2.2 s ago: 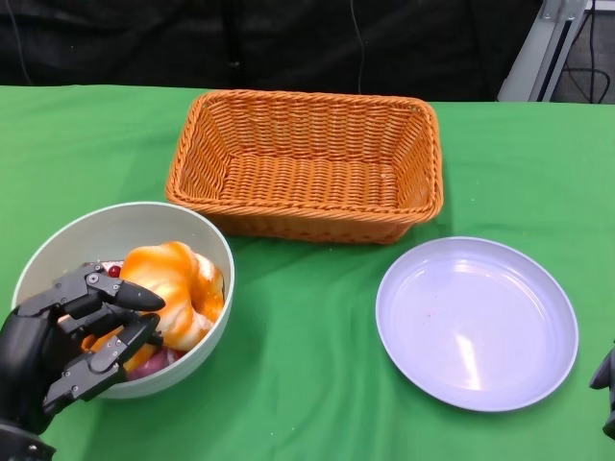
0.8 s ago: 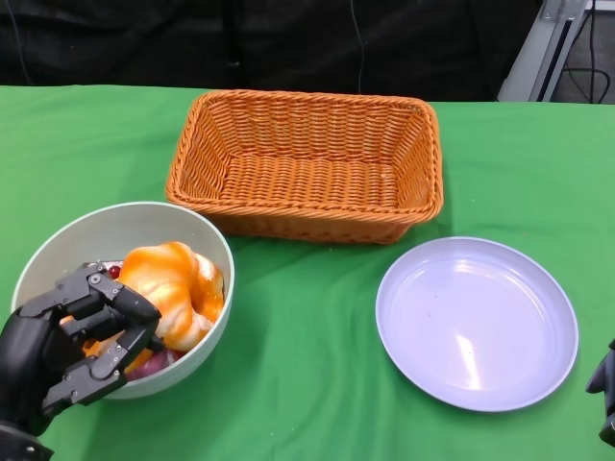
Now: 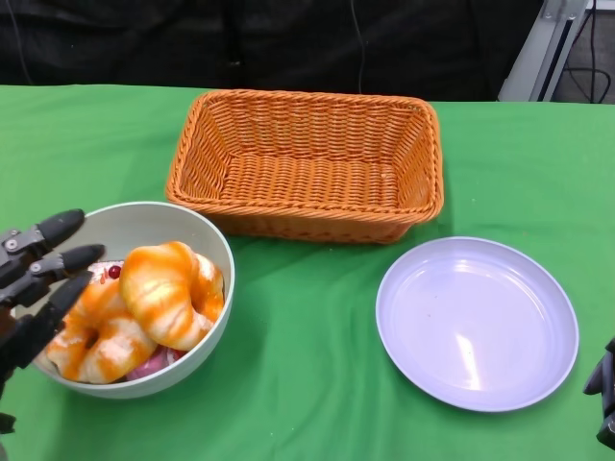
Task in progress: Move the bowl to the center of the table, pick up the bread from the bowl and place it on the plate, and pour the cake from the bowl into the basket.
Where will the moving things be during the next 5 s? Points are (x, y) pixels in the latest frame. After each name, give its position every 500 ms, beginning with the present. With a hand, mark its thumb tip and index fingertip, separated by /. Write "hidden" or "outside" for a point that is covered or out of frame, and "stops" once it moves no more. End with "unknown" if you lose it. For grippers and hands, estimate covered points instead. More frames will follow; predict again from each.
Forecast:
grey bowl: (124, 300) (124, 300) (124, 300) (124, 300) (124, 300) (144, 305) (170, 312) (208, 326) (245, 338) (270, 346) (277, 349)
ring-shaped bread: (171, 295) (171, 295) (171, 295) (171, 295) (171, 295) (191, 302) (217, 311) (254, 324) (290, 337) (313, 347) (320, 351)
ring-shaped bread: (101, 332) (101, 332) (101, 332) (101, 332) (101, 332) (120, 338) (143, 345) (180, 359) (215, 371) (237, 378) (243, 379)
chocolate cake with cherry: (118, 277) (118, 277) (118, 277) (118, 277) (118, 277) (136, 280) (159, 284) (193, 296) (227, 306) (250, 311) (258, 311)
magenta striped cake: (154, 352) (154, 352) (154, 352) (154, 352) (154, 352) (172, 360) (195, 370) (231, 387) (266, 401) (286, 409) (290, 411)
left black robot hand: (88, 276)/(83, 215) (60, 268)/(43, 203) (32, 261)/(4, 190) (37, 276)/(12, 222) (48, 286)/(35, 241) (70, 294)/(59, 251) (93, 301)/(81, 260) (130, 313)/(117, 274) (167, 321)/(153, 284) (194, 319)/(178, 284) (197, 307)/(175, 257)
right black robot hand: (603, 394)/(584, 392) (603, 395)/(585, 393) (603, 397)/(585, 395) (597, 375)/(576, 392) (593, 366)/(572, 392) stops

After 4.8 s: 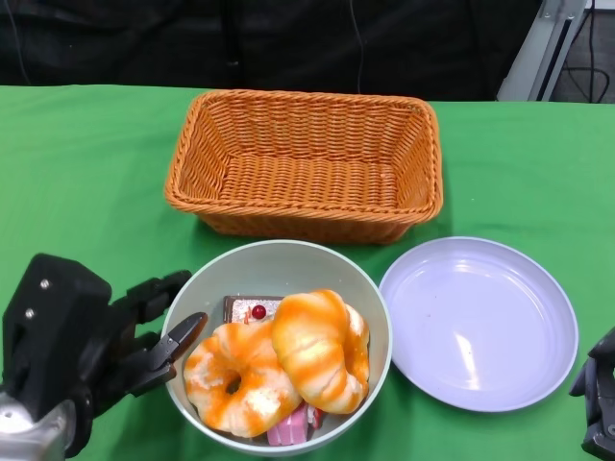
ring-shaped bread: (320, 351) (320, 351) (320, 351) (320, 351) (320, 351) (320, 351) (320, 351) (320, 351) (320, 351) (319, 351) (312, 338)
left black robot hand: (205, 316)/(189, 276) (185, 293)/(155, 230) (152, 281)/(153, 232) (122, 279)/(132, 265) (116, 277)/(126, 268) (115, 280)/(128, 272) (118, 285)/(131, 278) (122, 287)/(136, 280) (132, 291)/(148, 283) (139, 294)/(158, 286) (137, 294)/(157, 287)
right black robot hand: (591, 365)/(571, 394) (591, 365)/(571, 394) (594, 367)/(574, 396) (600, 361)/(589, 350) (517, 371)/(499, 354) (425, 382)/(385, 337) (376, 394)/(315, 310) (347, 381)/(289, 279) (334, 387)/(277, 281) (330, 395)/(272, 295) (315, 382)/(260, 286)

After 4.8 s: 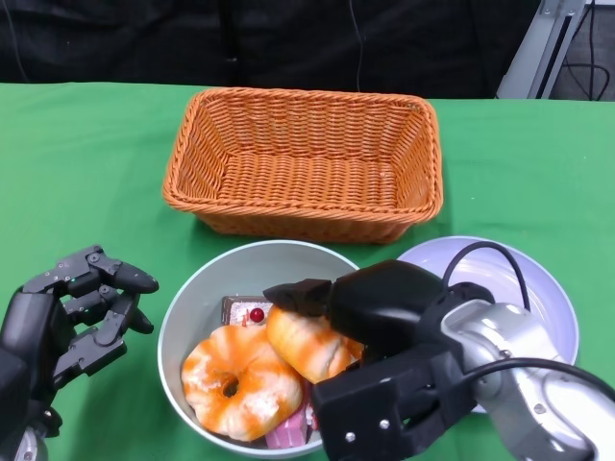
ring-shaped bread: (317, 349) (305, 323) (293, 298) (281, 273) (351, 278) (421, 283) (434, 310) (430, 331) (429, 337) (433, 330) (436, 322)
chocolate cake with cherry: (258, 312) (254, 314) (250, 316) stops
left black robot hand: (136, 293)/(157, 285) (137, 296)/(157, 289) (137, 299)/(157, 292) (137, 303)/(158, 296) (137, 302)/(154, 295) (136, 302)/(151, 294) (129, 298)/(142, 291) stops
right black robot hand: (322, 392)/(264, 294) (305, 367)/(255, 275) (287, 342)/(245, 256) (270, 317)/(235, 237) (342, 323)/(307, 251) (413, 329)/(378, 265) (424, 351)/(390, 293) (425, 382)/(380, 313) (428, 405)/(378, 318) (429, 402)/(383, 306) (430, 393)/(390, 291)

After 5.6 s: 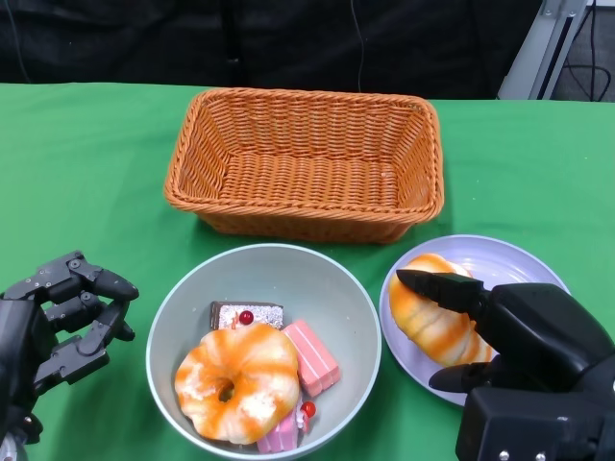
ring-shaped bread: (441, 312) (451, 304) (485, 299) (494, 295) (489, 287) (479, 279) (476, 284) stops
right black robot hand: (430, 382)/(397, 274) (438, 369)/(406, 265) (465, 359)/(437, 266) (472, 354)/(446, 268) (465, 345)/(441, 271) (455, 336)/(432, 274) (455, 336)/(432, 263) (436, 335)/(410, 252) (377, 357)/(336, 272) (329, 398)/(270, 318) (318, 409)/(251, 348)

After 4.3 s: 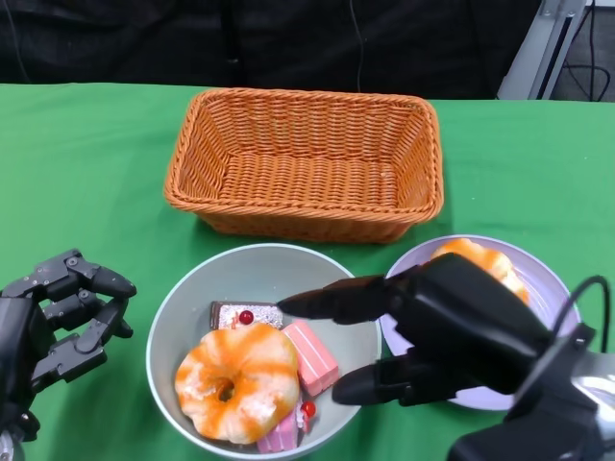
ring-shaped bread: (236, 384) (236, 384) (236, 385) (236, 385) (234, 389) (234, 391) (233, 389) (234, 355) (252, 326) (339, 316) (427, 307)
left black robot hand: (124, 299)/(135, 291) (126, 296)/(136, 288) (128, 293)/(137, 285) (131, 290)/(138, 281) (128, 288)/(140, 280) (131, 288)/(145, 280) (132, 288)/(146, 280) (131, 288)/(143, 280) (128, 288)/(140, 280) (119, 289)/(133, 281) (111, 290)/(126, 281)
right black robot hand: (333, 394)/(278, 305) (323, 405)/(259, 336) (312, 416)/(240, 367) (301, 427)/(221, 398) (287, 426)/(222, 402) (282, 428)/(220, 404) (273, 423)/(217, 400) (269, 397)/(217, 364) (281, 375)/(234, 334) (360, 365)/(321, 320) (439, 355)/(407, 307)

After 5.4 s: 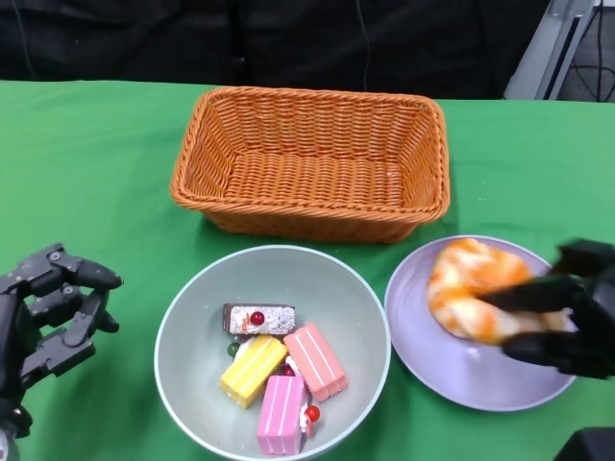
ring-shaped bread: (475, 288) (475, 288) (474, 284) (465, 279) (460, 278) stops
ring-shaped bread: (497, 300) (509, 325) (510, 332) (504, 328) (500, 328) (495, 330) (493, 335) stops
lavender plate: (481, 322) (481, 322) (479, 318) (473, 313) stops
left black robot hand: (104, 291)/(121, 281) (104, 287)/(121, 278) (105, 285)/(121, 277) (104, 284)/(120, 276) (103, 284)/(119, 276) (103, 285)/(118, 276) (104, 286)/(119, 279) (104, 286)/(119, 279) (103, 286)/(118, 279) (101, 289)/(113, 270) (129, 330)/(148, 266)
right black robot hand: (503, 347)/(477, 297) (508, 367)/(485, 321) (506, 371)/(484, 329) (504, 372)/(479, 325) (502, 376)/(477, 322) (497, 378)/(476, 318) (495, 384)/(475, 305) (489, 388)/(470, 293) (466, 378)/(454, 264) (468, 330)/(458, 248) (491, 305)/(479, 283)

